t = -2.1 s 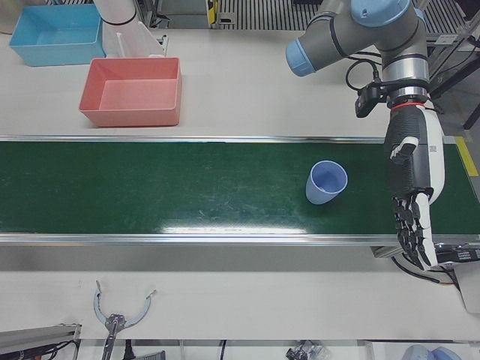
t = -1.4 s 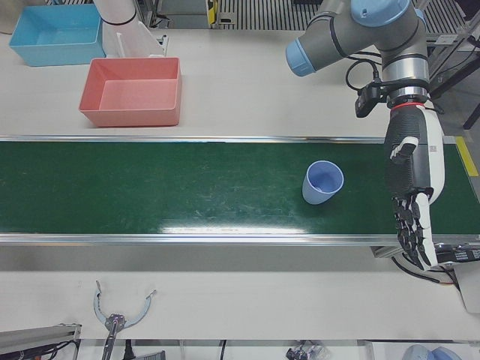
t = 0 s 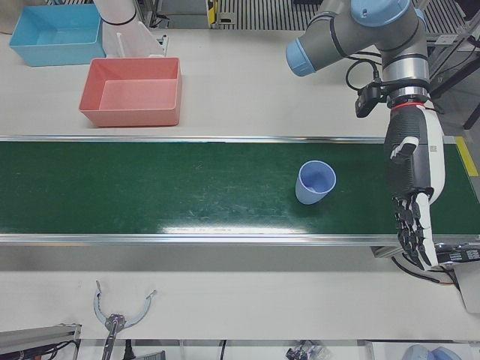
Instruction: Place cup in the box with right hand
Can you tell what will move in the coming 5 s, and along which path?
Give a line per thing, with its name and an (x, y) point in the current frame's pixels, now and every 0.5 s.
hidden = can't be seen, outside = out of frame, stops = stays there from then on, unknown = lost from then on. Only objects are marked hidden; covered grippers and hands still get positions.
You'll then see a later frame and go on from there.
blue plastic cup: (315, 182) (312, 182) (310, 182) (307, 182) (304, 182) (302, 182) (299, 182) (296, 182) (293, 182) (291, 182) (288, 182)

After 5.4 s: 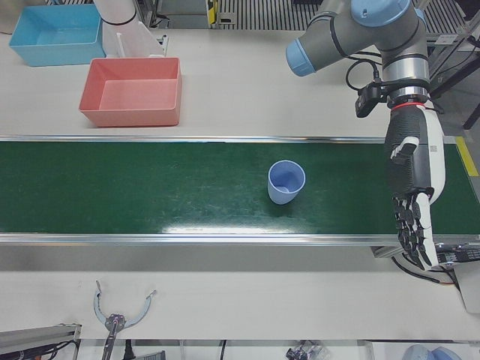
blue plastic cup: (286, 182) (283, 182) (280, 182) (277, 182) (274, 182) (272, 182) (269, 182) (267, 182) (264, 182) (261, 182) (259, 182)

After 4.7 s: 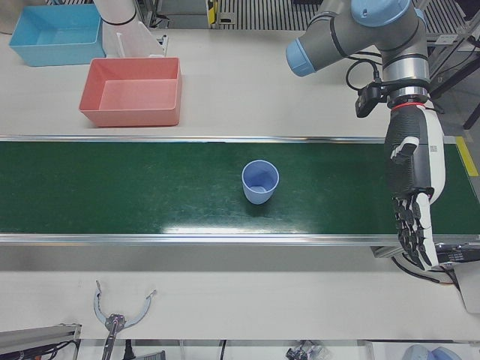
blue plastic cup: (260, 182) (257, 182) (254, 182) (252, 182) (249, 182) (246, 182) (243, 182) (240, 182) (237, 182) (234, 182) (231, 182)

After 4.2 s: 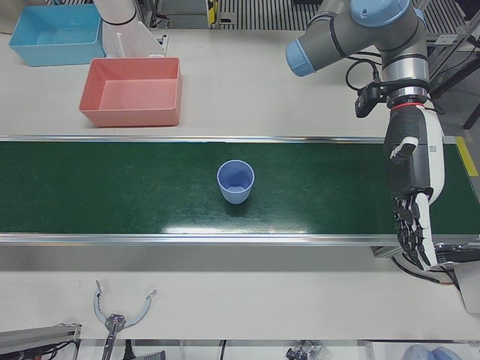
blue plastic cup: (235, 182) (233, 182) (230, 182) (227, 182) (224, 182) (221, 182) (218, 182) (215, 182) (213, 182) (210, 182) (208, 182)

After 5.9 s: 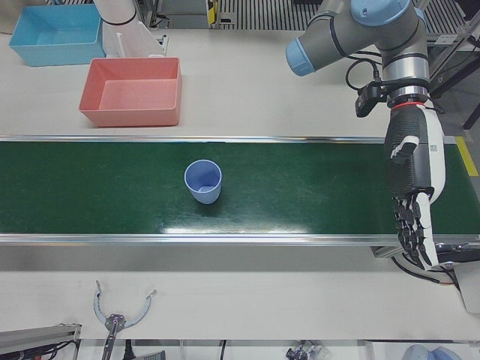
blue plastic cup: (203, 182) (201, 182) (198, 182) (196, 182) (193, 182) (191, 182) (189, 182) (186, 182) (184, 182) (182, 182) (180, 182)

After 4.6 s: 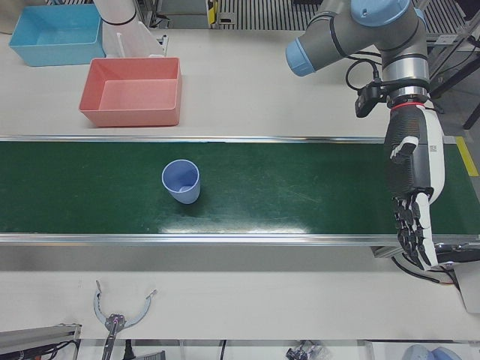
blue plastic cup: (181, 182) (180, 182) (178, 182) (175, 182) (173, 182) (170, 182) (167, 182) (164, 182) (161, 182) (158, 182) (156, 182)

